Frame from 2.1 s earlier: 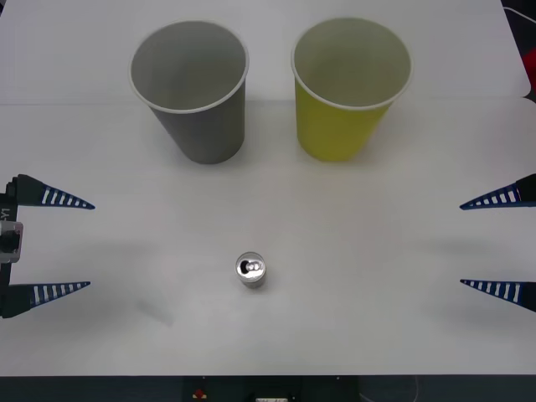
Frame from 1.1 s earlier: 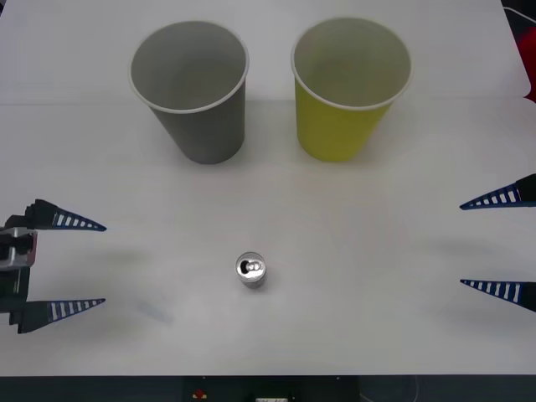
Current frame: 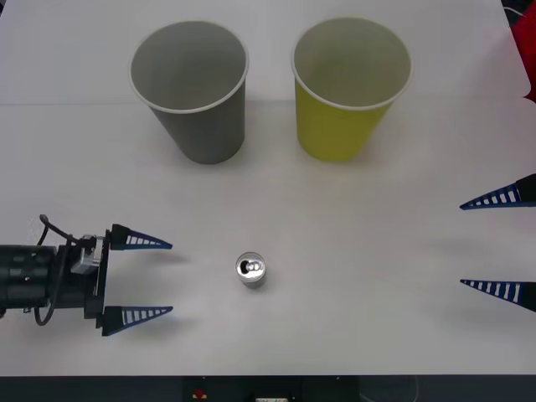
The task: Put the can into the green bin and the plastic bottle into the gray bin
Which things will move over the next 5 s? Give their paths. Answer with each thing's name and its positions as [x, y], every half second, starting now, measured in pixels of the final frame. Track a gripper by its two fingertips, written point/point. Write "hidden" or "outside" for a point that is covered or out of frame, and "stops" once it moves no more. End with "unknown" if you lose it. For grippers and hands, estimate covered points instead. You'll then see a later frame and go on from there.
small metal drink can: [251, 270] [251, 270] [251, 270] [251, 270] [251, 266] [249, 258] [246, 252] [243, 245] [249, 217] [260, 179] [276, 132]
robot's left gripper: [173, 304]/[173, 247] [196, 305]/[197, 250] [235, 301]/[234, 248] [264, 290]/[257, 239] [268, 286]/[262, 236] [266, 265]/[264, 254] [267, 259]/[266, 256] [259, 254]/[259, 251] [269, 221]/[268, 219] [275, 188]/[274, 186] [293, 140]/[291, 138]

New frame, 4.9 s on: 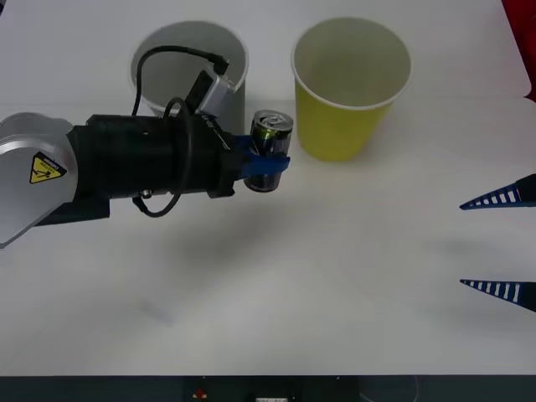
small metal drink can: [268, 151] [298, 83] [332, 27] [335, 60] [337, 94] hidden hidden hidden hidden hidden hidden
robot's left gripper: [288, 154]/[286, 152] [320, 85]/[318, 83] [353, 31]/[350, 30] [363, 32]/[360, 31] [366, 45]/[349, 31] [377, 60]/[338, 24] [351, 90]/[318, 45] [297, 148]/[272, 93] [244, 222]/[227, 160] [196, 266]/[185, 202] [147, 285]/[147, 221]

